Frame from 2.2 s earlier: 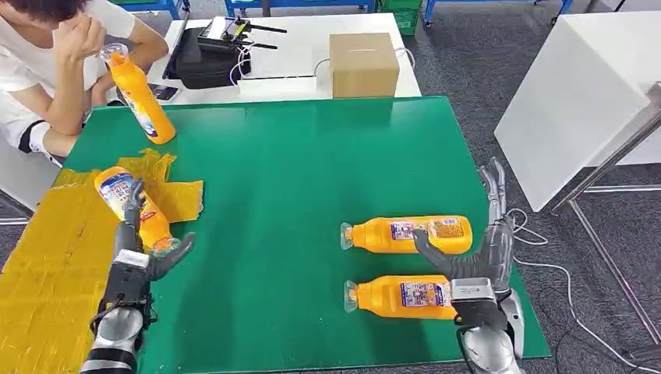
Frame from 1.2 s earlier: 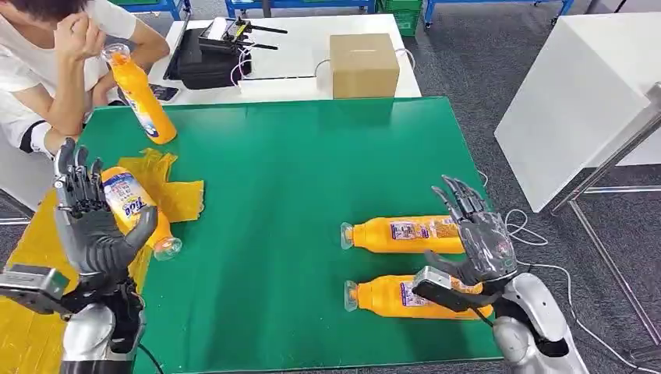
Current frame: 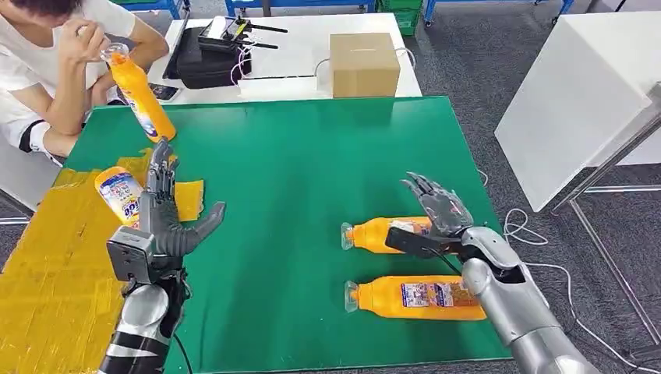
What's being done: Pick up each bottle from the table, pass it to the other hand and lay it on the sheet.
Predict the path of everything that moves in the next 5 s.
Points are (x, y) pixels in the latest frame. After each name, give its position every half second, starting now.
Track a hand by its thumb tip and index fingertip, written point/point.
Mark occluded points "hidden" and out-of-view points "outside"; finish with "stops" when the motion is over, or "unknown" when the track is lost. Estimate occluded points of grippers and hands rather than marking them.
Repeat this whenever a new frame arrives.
orange detergent bottle: (134, 211) (134, 211) (134, 211) (135, 211) (118, 199) (103, 168) (98, 130) (96, 115) stops
orange detergent bottle: (410, 235) (409, 227) (410, 227) (410, 225) (403, 215) (401, 192) (406, 163) (391, 153) (351, 160) (312, 166) (296, 174)
left robot hand: (222, 205)/(175, 157) (226, 205)/(181, 163) (227, 203)/(186, 165) (227, 201)/(187, 164) (229, 202)/(189, 165) (242, 204)/(208, 159) (263, 204)/(238, 147) (282, 205)/(264, 139) (298, 210)/(281, 142) (313, 212)/(291, 144) (311, 206)/(294, 134)
right robot hand: (409, 228)/(403, 181) (410, 233)/(405, 190) (412, 238)/(411, 197) (414, 239)/(420, 203) (409, 232)/(419, 199) (404, 217)/(422, 181) (402, 199)/(432, 161) (386, 193)/(417, 150) (354, 201)/(379, 156) (325, 211)/(342, 160) (311, 217)/(324, 166)
human hand on the left: (81, 23)/(96, 25) (86, 23)/(100, 26) (83, 20)/(95, 20) (106, 99)/(100, 116) (95, 157)/(88, 184) (78, 154)/(81, 177) (81, 144)/(90, 164) (93, 85)/(103, 94) (109, 33)/(124, 37) (91, 22)/(103, 21) (77, 14)/(89, 11)

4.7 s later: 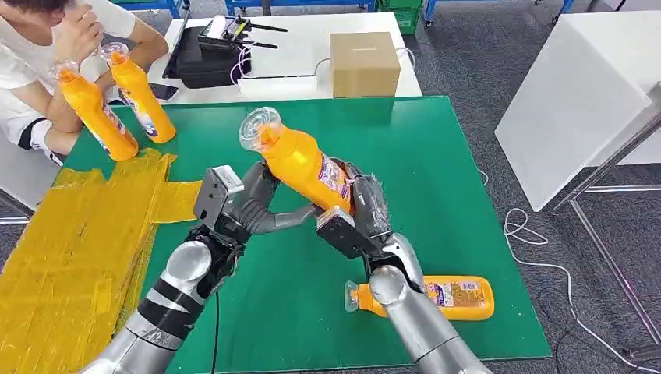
orange detergent bottle: (305, 167) (290, 178) (287, 178) (283, 179) (256, 174) (212, 165) (171, 173) (139, 204) (108, 235) (103, 241) (105, 242)
left robot hand: (315, 209)/(292, 141) (308, 205)/(295, 130) (302, 197)/(293, 134) (298, 194)/(287, 142) (270, 183)/(254, 140) (233, 174)/(208, 131) (206, 177)/(174, 139) (188, 194)/(153, 168) (169, 211)/(131, 198) (162, 217)/(118, 194) (158, 220)/(107, 182)
right robot hand: (319, 214)/(334, 160) (306, 219)/(317, 169) (301, 220)/(314, 172) (299, 220)/(311, 173) (310, 218)/(331, 157) (330, 217)/(360, 145) (347, 217)/(382, 142) (361, 218)/(401, 141) (374, 218)/(420, 141) (375, 219)/(420, 143) (372, 221)/(415, 145)
human hand on the left: (78, 12)/(90, 7) (75, 14)/(88, 13) (71, 12)/(83, 9) (70, 12)/(81, 9) (71, 13)/(83, 11) (72, 13)/(83, 10) (77, 18)/(89, 15) (91, 31)/(105, 30) (105, 44)/(122, 46) (110, 55)/(127, 58) (113, 65)/(131, 70)

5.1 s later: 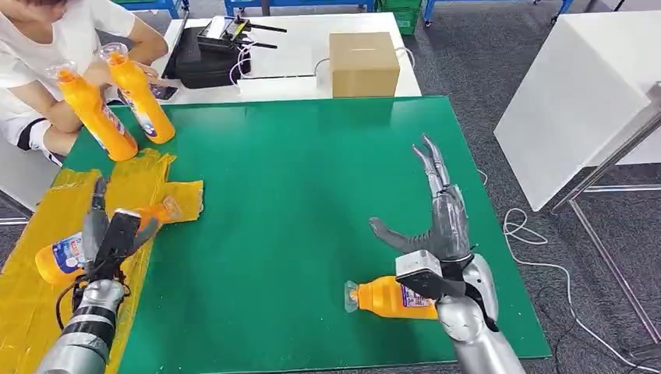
orange detergent bottle: (105, 242) (105, 242) (104, 243) (104, 243) (104, 244) (96, 232) (54, 156) (53, 87) (123, 71) stops
orange detergent bottle: (421, 298) (421, 298) (421, 298) (421, 298) (421, 298) (421, 298) (421, 298) (421, 298) (422, 294) (425, 283) (427, 278)
left robot hand: (157, 221)/(104, 180) (170, 215)/(112, 168) (184, 209)/(121, 156) (190, 208)/(125, 152) (192, 208)/(127, 153) (195, 208)/(131, 154) (201, 204)/(138, 151) (207, 202)/(146, 148) (210, 203)/(150, 148) (214, 205)/(156, 151) (216, 205)/(159, 152)
right robot hand: (372, 221)/(414, 146) (386, 257)/(406, 187) (400, 293)/(399, 227) (412, 310)/(400, 245) (424, 311)/(414, 246) (455, 318)/(448, 254) (450, 320)/(442, 259) (443, 322)/(434, 262) (434, 319)/(426, 260) (436, 309)/(427, 262) (436, 303)/(431, 258)
human hand on the left: (114, 67)/(131, 72) (111, 68)/(127, 75) (108, 69)/(123, 78) (97, 68)/(111, 78) (63, 95)/(72, 108) (88, 216)/(90, 239) (57, 150)/(70, 166) (59, 93)/(78, 104) (111, 87)/(126, 99) (109, 78)/(124, 90) (108, 74)/(124, 85)
human hand on the right: (155, 72)/(174, 85) (150, 73)/(164, 85) (145, 74)/(155, 85) (146, 74)/(153, 85) outside outside outside outside outside outside outside

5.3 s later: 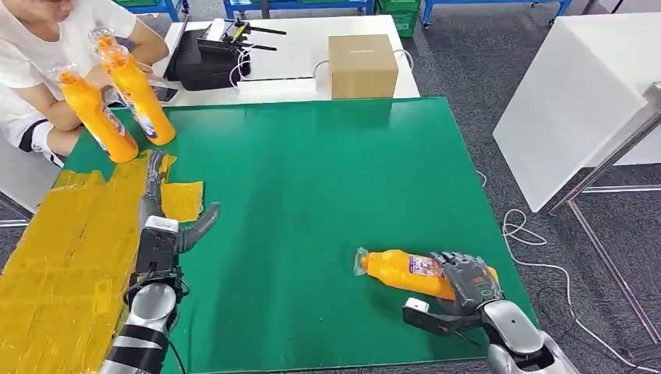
orange detergent bottle: (428, 275) (433, 213) (436, 168) (403, 169) (356, 181) (315, 193) (297, 199) (294, 199) (294, 199) (293, 204) (262, 196)
left robot hand: (217, 205)/(160, 152) (254, 223)/(226, 163) (284, 228)/(274, 165) (297, 220)/(291, 158) (302, 219)/(297, 153) (302, 218)/(298, 148) (304, 219)/(301, 147) (308, 220)/(305, 149) (308, 220)/(308, 153) (308, 223)/(303, 170) (276, 218)/(267, 170)
right robot hand: (436, 300)/(433, 255) (431, 245)/(450, 204) (420, 205)/(459, 171) (385, 205)/(424, 174) (347, 218)/(377, 182) (313, 233)/(337, 188) (298, 240)/(318, 192) (295, 241)/(316, 192) (294, 240)/(314, 192) (294, 243)/(314, 196) (311, 246)/(339, 191)

